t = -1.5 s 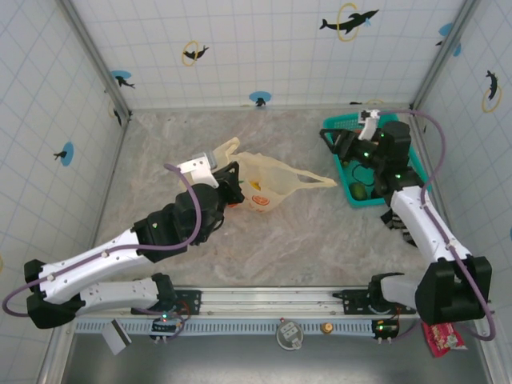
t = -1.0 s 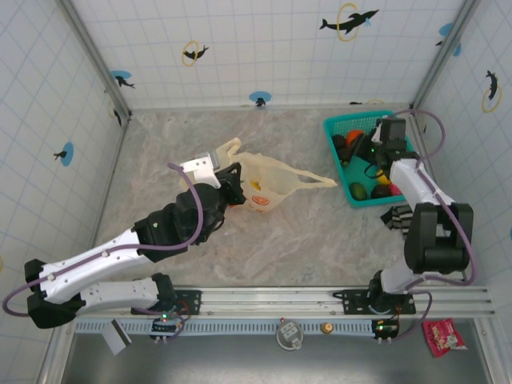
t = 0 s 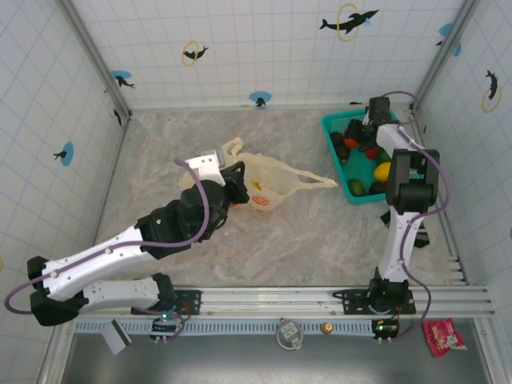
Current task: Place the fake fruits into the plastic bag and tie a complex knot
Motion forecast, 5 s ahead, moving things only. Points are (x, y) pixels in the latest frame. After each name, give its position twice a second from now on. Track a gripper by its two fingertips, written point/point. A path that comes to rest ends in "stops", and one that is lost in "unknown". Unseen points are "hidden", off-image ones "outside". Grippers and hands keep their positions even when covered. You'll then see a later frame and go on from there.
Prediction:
red-orange round fruit: (353, 139) (356, 131) (358, 123) (311, 131) (283, 152) (260, 175) hidden hidden hidden hidden hidden
large green avocado: (382, 158) (382, 155) (381, 152) hidden hidden (375, 144) stops
robot's left gripper: (242, 164)/(242, 164) (244, 163)/(244, 163) (241, 163)/(241, 162) (238, 162)/(238, 162) (236, 162)/(236, 162) (237, 162)/(237, 162) (234, 162)/(234, 162) (231, 164)/(231, 164) (232, 166)/(233, 166) (259, 171)/(259, 171) (264, 175)/(264, 175)
robot's right gripper: (346, 132)/(362, 139) (347, 130)/(360, 136) (354, 121)/(367, 127) (316, 122)/(330, 123) (285, 179)/(296, 172) (271, 186)/(283, 180) (227, 178)/(244, 169) (247, 169)/(258, 165) (267, 153)/(274, 150) (342, 135)/(356, 139) (372, 149)/(391, 157)

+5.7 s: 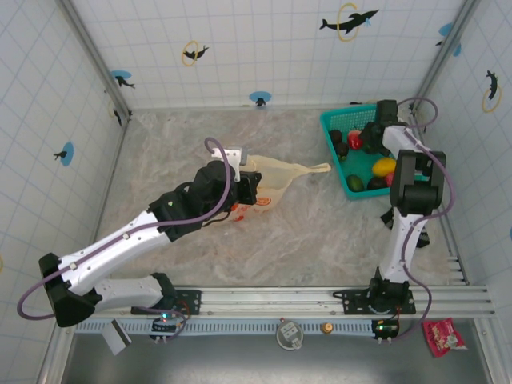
cream plastic bag with fruit print: (254, 186) (254, 186) (252, 186) (250, 186) (249, 187) (248, 189) (245, 193) (242, 197) stops
large green avocado: (372, 144) (372, 143) (345, 119) (290, 151) (270, 177) (257, 178) (252, 194) (247, 210) (244, 220) stops
robot's left gripper: (260, 176)/(260, 176) (257, 175)/(257, 175) (252, 173)/(252, 173) (244, 173)/(244, 173) (243, 174)/(243, 174) (245, 176)/(245, 176) (242, 176)/(242, 176) (237, 172)/(237, 172) (237, 172)/(237, 172) (239, 177)/(239, 177) (241, 177)/(241, 177)
robot's right gripper: (366, 136)/(383, 147) (367, 139)/(380, 149) (355, 112)/(370, 120) (278, 167)/(289, 158) (265, 191)/(276, 181) (238, 184)/(248, 173) (247, 189)/(258, 178) (279, 152)/(290, 146) (346, 139)/(361, 144) (348, 168)/(365, 172) (345, 179)/(363, 181)

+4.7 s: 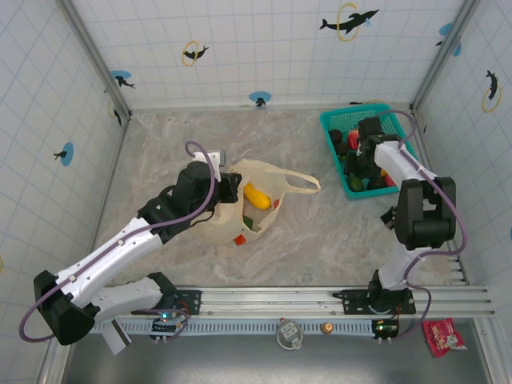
small green avocado: (354, 183) (354, 183) (353, 183) (357, 166) (313, 139) (267, 181) (247, 199) (246, 200) (249, 209) stops
robot's left gripper: (240, 177)/(240, 177) (242, 176)/(242, 176) (242, 176)/(243, 176) (242, 174)/(242, 174) (236, 170)/(236, 170) (224, 171)/(224, 171) (219, 174)/(219, 174) (216, 173)/(216, 173) (224, 176)/(225, 176) (227, 176)/(227, 176) (232, 177)/(232, 177)
robot's right gripper: (347, 172)/(364, 175) (345, 181)/(363, 183) (343, 182)/(361, 185) (348, 161)/(363, 165) (307, 127)/(323, 128) (245, 191)/(256, 182) (232, 195)/(246, 186) (230, 188)/(241, 183) (247, 175)/(254, 170) (303, 141)/(311, 140) (346, 148)/(360, 155)

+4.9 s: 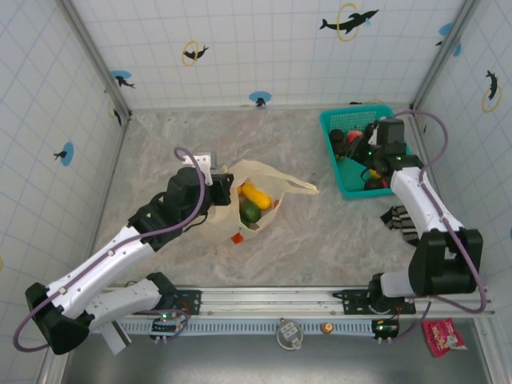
dark purple mangosteen: (340, 150) (340, 150) (340, 150) (340, 147) (329, 124) (263, 179) (257, 196) (255, 206) (253, 215) stops
robot's left gripper: (232, 177)/(232, 177) (234, 175)/(234, 175) (236, 174)/(236, 174) (237, 176)/(237, 176) (234, 174)/(234, 174) (227, 172)/(228, 172) (225, 173)/(226, 173) (219, 172)/(220, 172) stops
robot's right gripper: (347, 145)/(360, 152) (340, 143)/(356, 151) (333, 146)/(348, 152) (336, 145)/(349, 151) (323, 116)/(337, 120) (250, 181)/(262, 171) (248, 197)/(261, 189) (238, 193)/(253, 184) (257, 179)/(269, 167) (302, 201)/(317, 184) (305, 194)/(309, 189)

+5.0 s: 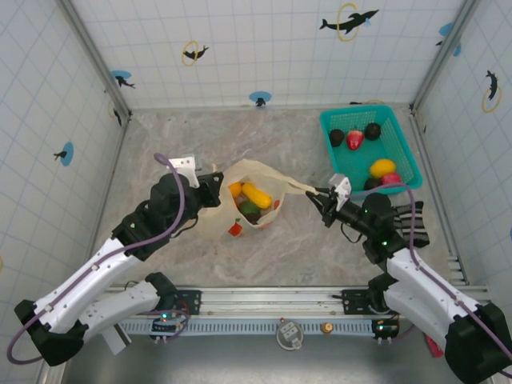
cream plastic bag with fruit print: (239, 199) (252, 196) (264, 193) (265, 174) (262, 177) (262, 181) stops
long yellow fruit: (257, 196) hidden hidden hidden (266, 183) (266, 183) (266, 183) (266, 183) (266, 183) (266, 183) hidden
robot's left gripper: (221, 175)/(221, 175) (212, 142)/(212, 142) (220, 139)/(220, 139) (213, 119)/(213, 119) (227, 134)/(227, 134) (231, 130)/(231, 130) (232, 131)/(232, 131) (234, 132)/(234, 132) (211, 145)/(229, 148) (207, 164)/(234, 175) (209, 145)/(238, 157)
robot's right gripper: (306, 192)/(309, 189) (322, 114)/(322, 114) (323, 126)/(323, 126) (325, 104)/(325, 104) (320, 132)/(327, 131) (298, 128)/(315, 117) (238, 164)/(250, 148) (225, 150)/(233, 140) (235, 136)/(235, 136) (234, 137)/(234, 137) (233, 149)/(233, 149)

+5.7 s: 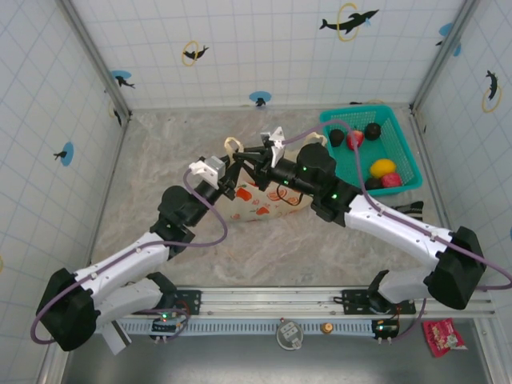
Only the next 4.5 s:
robot's left gripper: (237, 152)/(244, 157) (240, 153)/(246, 158) (228, 149)/(248, 163) (224, 146)/(244, 160) (239, 145)/(254, 159) (251, 154)/(251, 154) (249, 153)/(253, 157) (250, 149)/(255, 155) (243, 145)/(243, 145) (229, 147)/(229, 148)
robot's right gripper: (235, 155)/(237, 152) (229, 148)/(234, 141) (232, 137)/(232, 137) (235, 138)/(235, 138) (235, 139)/(235, 139) (247, 138)/(247, 138) (257, 134)/(257, 134) (257, 133)/(257, 133) (256, 134)/(271, 128) (312, 150)/(328, 136)

